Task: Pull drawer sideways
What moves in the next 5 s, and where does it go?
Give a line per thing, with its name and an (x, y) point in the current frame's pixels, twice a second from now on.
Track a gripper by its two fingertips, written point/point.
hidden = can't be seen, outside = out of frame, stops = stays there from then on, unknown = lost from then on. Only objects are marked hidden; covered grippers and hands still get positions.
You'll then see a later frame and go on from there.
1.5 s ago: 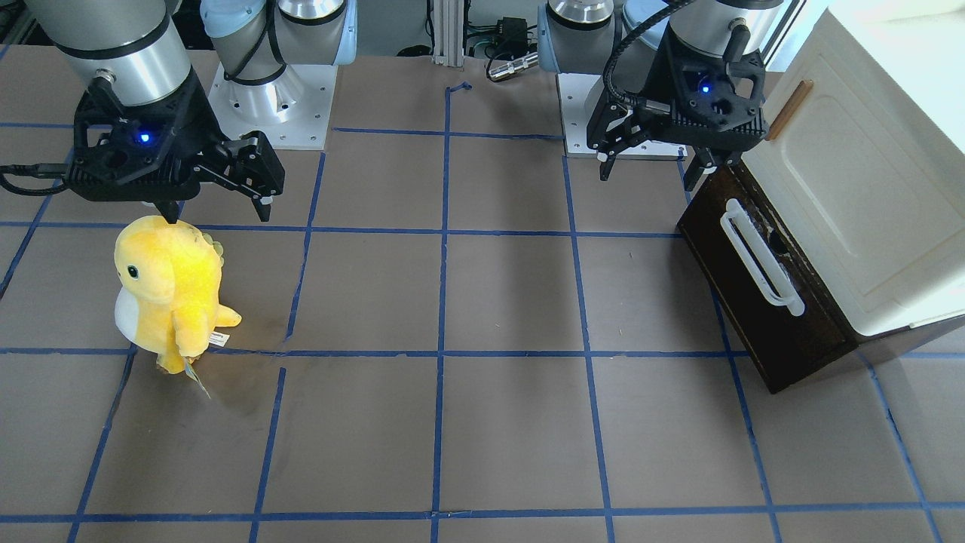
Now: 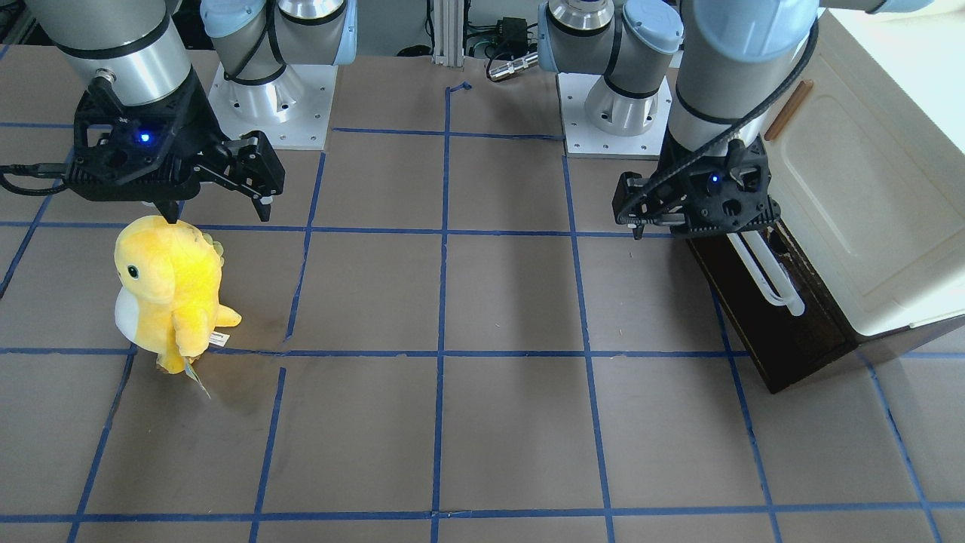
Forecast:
robot's left gripper: (714, 220)/(639, 231) (728, 256)/(661, 280) (739, 263)/(682, 288) (733, 260)/(683, 282) (749, 249)/(701, 266) (756, 236)/(713, 258) (768, 236)/(725, 257) (784, 243)/(740, 265) (785, 249)/(763, 259) stops

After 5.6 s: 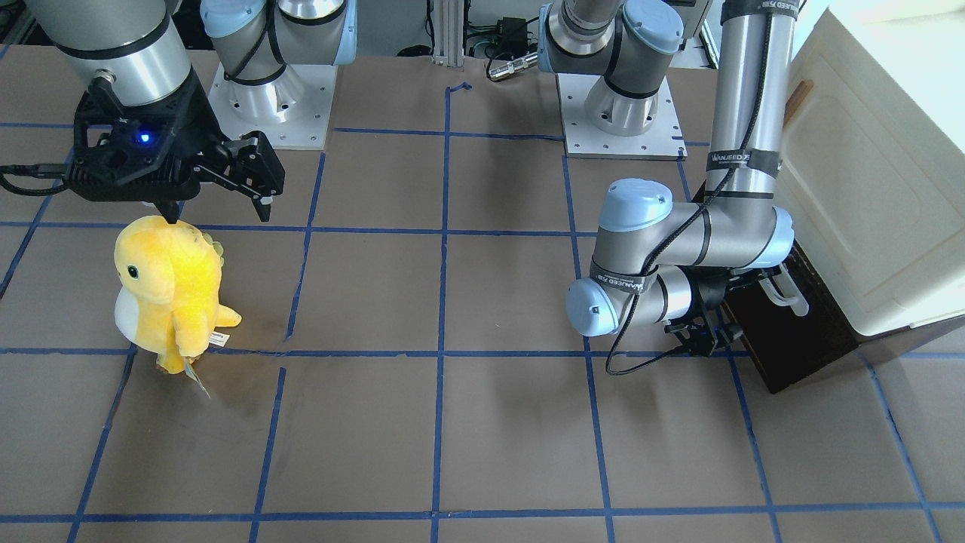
robot's left gripper: (779, 254)/(768, 259) (777, 258)/(766, 262) (772, 260)/(762, 264) (771, 262)/(760, 266) (768, 264)/(758, 269) (768, 265)/(757, 269) (767, 268)/(757, 272) (763, 269)/(753, 273) (756, 271)/(745, 275) (751, 273)/(740, 277) (742, 277)/(731, 281)

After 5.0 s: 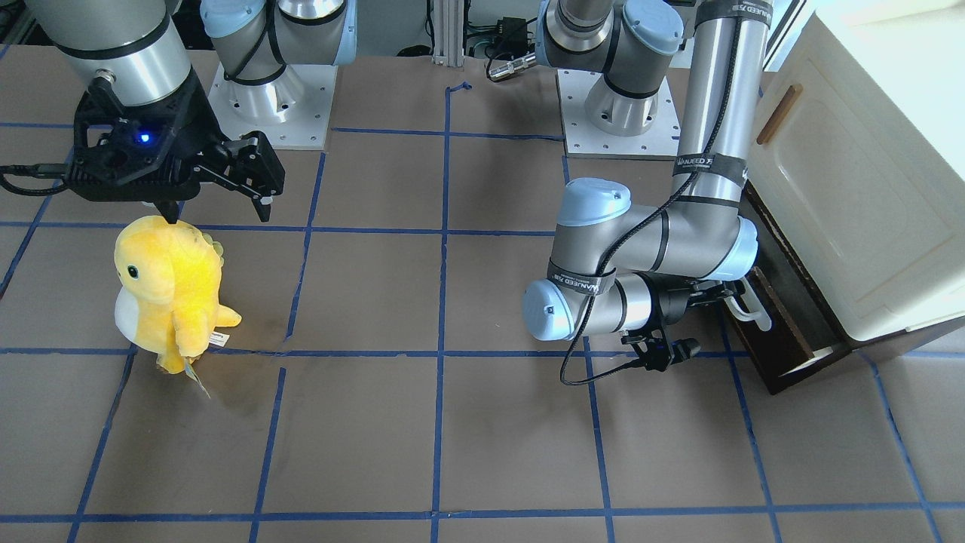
dark brown drawer with white handle: (761, 281) (758, 281) (754, 281) (751, 281) (748, 282) (746, 280) stops
robot's left gripper: (743, 276)/(732, 281) (734, 280)/(724, 283) (724, 286)/(713, 290) (718, 288)/(707, 292) (710, 291)/(700, 295) (704, 294)/(693, 297) (716, 285)/(692, 290) (732, 282)/(684, 291) (706, 279)/(645, 288) (641, 263)/(569, 266) (650, 216)/(574, 205)

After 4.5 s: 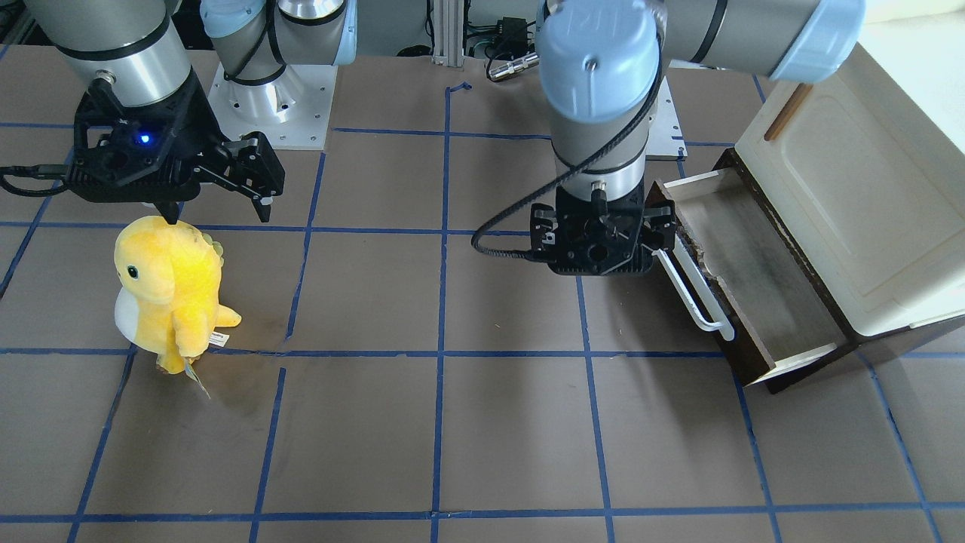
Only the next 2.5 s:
robot's left gripper: (640, 260)/(567, 261) (651, 213)/(575, 199) (656, 190)/(581, 169) (682, 191)/(604, 175) (690, 177)/(613, 169) (707, 167)/(626, 166)

